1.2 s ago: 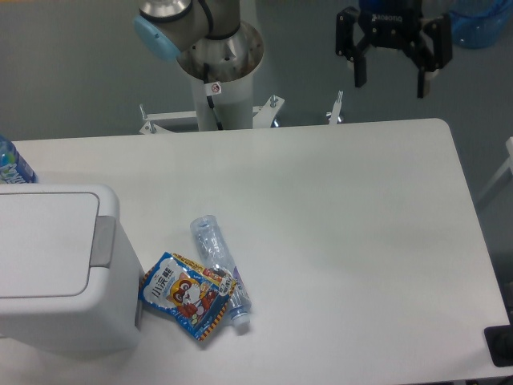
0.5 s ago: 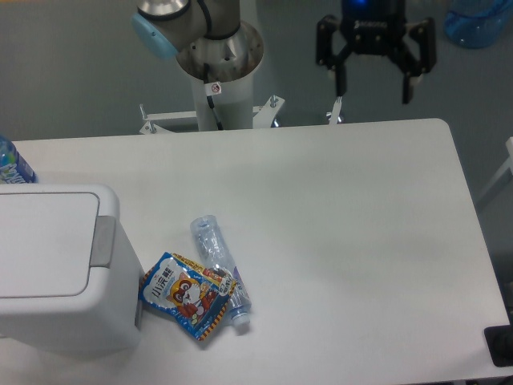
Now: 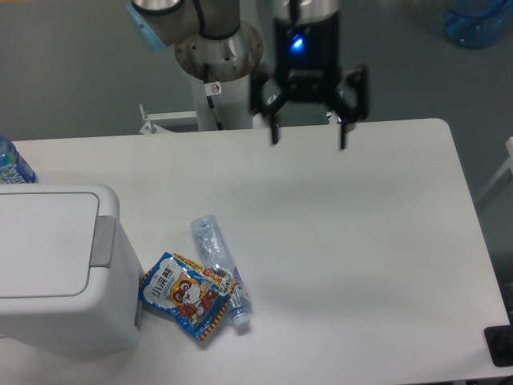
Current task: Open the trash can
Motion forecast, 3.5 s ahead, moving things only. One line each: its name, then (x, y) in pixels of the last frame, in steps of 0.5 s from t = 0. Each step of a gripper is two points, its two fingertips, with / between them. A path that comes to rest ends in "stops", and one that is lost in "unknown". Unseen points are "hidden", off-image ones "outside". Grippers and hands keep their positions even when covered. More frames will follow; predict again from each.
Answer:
white trash can lid: (42, 245) (42, 245) (42, 245) (42, 245) (42, 245) (42, 245) (11, 210) hidden
gripper: (341, 145)/(278, 141) (250, 203)/(186, 201) (183, 220)/(117, 212) (164, 248)/(98, 238) (165, 252)/(101, 242) (175, 253)/(111, 245) stops

